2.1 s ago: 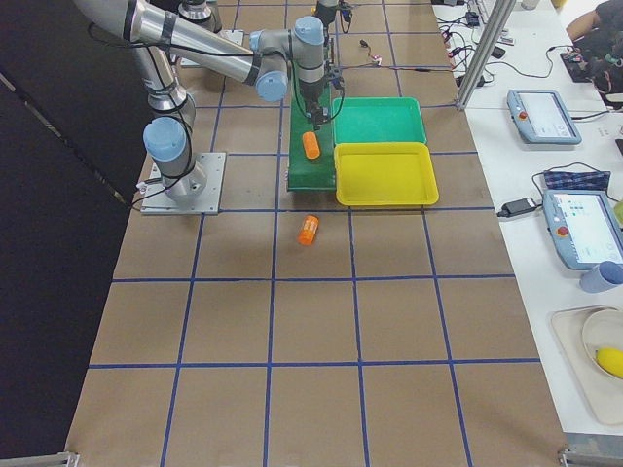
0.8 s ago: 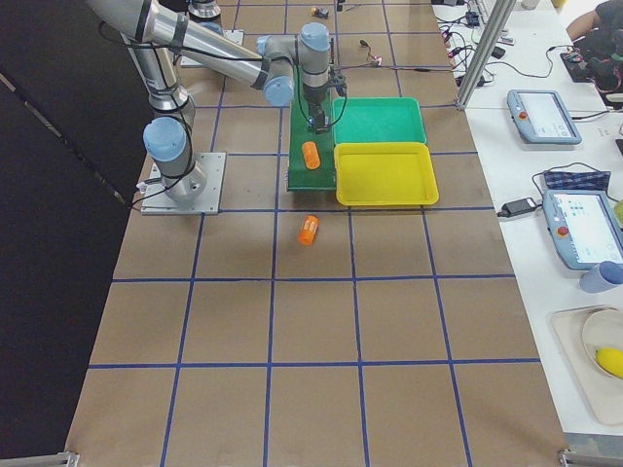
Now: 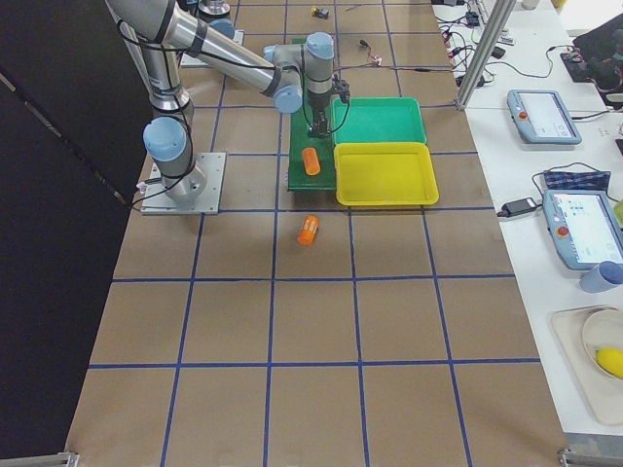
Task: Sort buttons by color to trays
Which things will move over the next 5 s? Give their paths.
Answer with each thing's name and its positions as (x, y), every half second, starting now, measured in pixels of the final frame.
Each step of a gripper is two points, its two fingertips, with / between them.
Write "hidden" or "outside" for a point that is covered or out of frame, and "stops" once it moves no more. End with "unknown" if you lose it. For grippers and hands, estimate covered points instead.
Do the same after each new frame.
green push button: (317, 130) (327, 121) (350, 117) (368, 120) (369, 126) (371, 133) stops
green push button: hidden (317, 99) (317, 101) (317, 104) (317, 107) (317, 111) (317, 114) (317, 118) (317, 121) (317, 125) (317, 128)
plain orange cylinder: (311, 161) (311, 165) (311, 168) (311, 173) (311, 178) (311, 183) (324, 202) (334, 216) stops
robot's left gripper: outside outside outside outside/(326, 1) outside/(323, 6) (327, 6)/(323, 15) (323, 13)/(320, 20) (322, 11)/(320, 15) (324, 12)/(324, 16) (315, 27)/(315, 32) (311, 35)/(312, 40)
robot's right gripper: (316, 122)/(321, 138) (324, 124)/(327, 131) (352, 112)/(354, 119) (371, 120)/(373, 128) (361, 108)/(368, 125) (335, 109)/(341, 128) (318, 120)/(323, 139) (316, 120)/(321, 138) (314, 116)/(319, 134) (310, 114)/(314, 132) (310, 121)/(314, 137)

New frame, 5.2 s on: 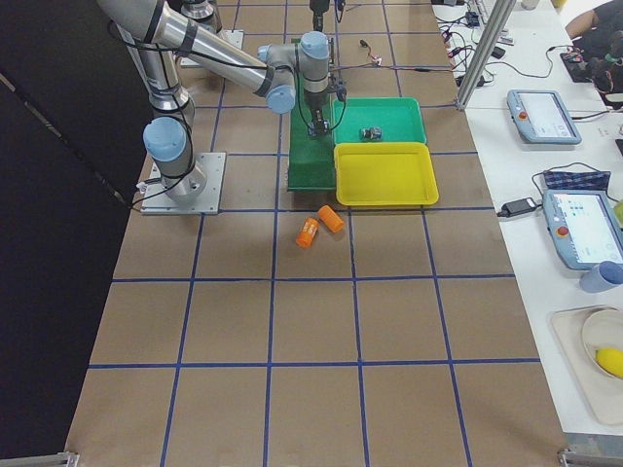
green push button: (317, 129) (342, 119) (359, 112) (361, 113) stops
yellow push button: hidden hidden (315, 104) (315, 107) (315, 110) (315, 114) (314, 117) (314, 121) (314, 124) stops
robot's left gripper: (314, 40)/(315, 44) (316, 46)/(317, 51) (320, 34)/(320, 46) (329, 2)/(330, 14) outside outside outside stops
robot's right gripper: (314, 122)/(317, 133) (329, 117)/(331, 123) (365, 106)/(367, 113) (364, 102)/(370, 118) (351, 100)/(359, 119) (321, 114)/(327, 134) (314, 115)/(319, 135) (312, 108)/(316, 128) (314, 110)/(318, 130) (314, 114)/(319, 134) (318, 122)/(322, 136)

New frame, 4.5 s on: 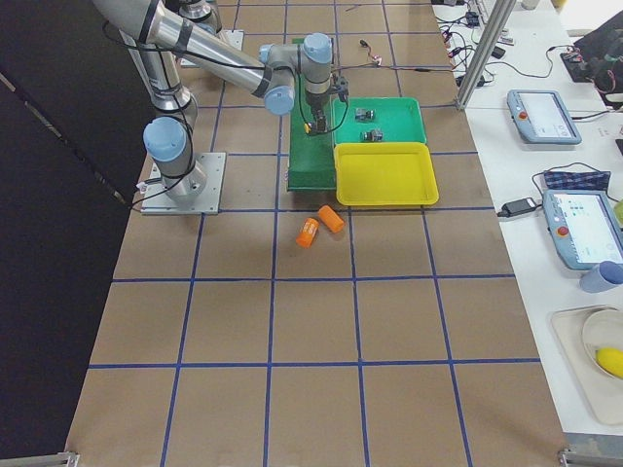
yellow push button: (314, 127) (318, 127) (322, 128) (347, 146) (372, 164) (378, 167) stops
robot's right gripper: (314, 114)/(319, 133) (318, 121)/(322, 136) (326, 124)/(328, 130) (361, 127)/(364, 133) (380, 158)/(382, 165) (372, 143)/(380, 161) (333, 125)/(340, 144) (316, 124)/(323, 143) stops

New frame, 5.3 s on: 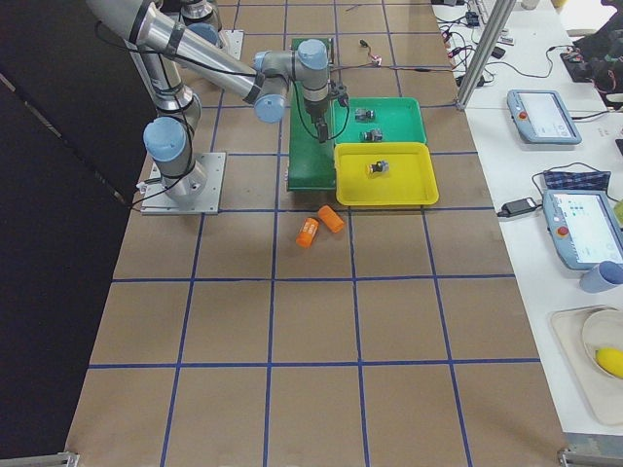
yellow push button: hidden hidden (313, 103) (313, 106) (313, 109) (313, 113) (313, 116) (313, 120) (317, 122) (321, 123) (330, 127)
robot's right gripper: (315, 123)/(322, 142) (316, 122)/(323, 141) (316, 122)/(324, 140) (316, 124)/(323, 142) (316, 123)/(323, 142) (316, 123)/(323, 141) (316, 123)/(324, 141) (318, 116)/(325, 134) (316, 114)/(322, 132) (315, 123)/(319, 135) (333, 121)/(336, 129)

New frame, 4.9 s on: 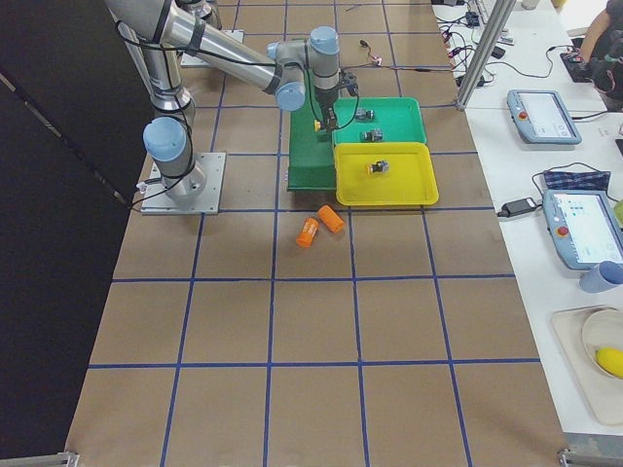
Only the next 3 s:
yellow push button: (325, 125) (355, 141) (384, 157) stops
robot's right gripper: (327, 123)/(330, 131) (368, 128)/(371, 136) (382, 133)/(387, 146) (373, 104)/(381, 122) (336, 58)/(341, 77) (319, 55)/(322, 73) (316, 54)/(316, 72)

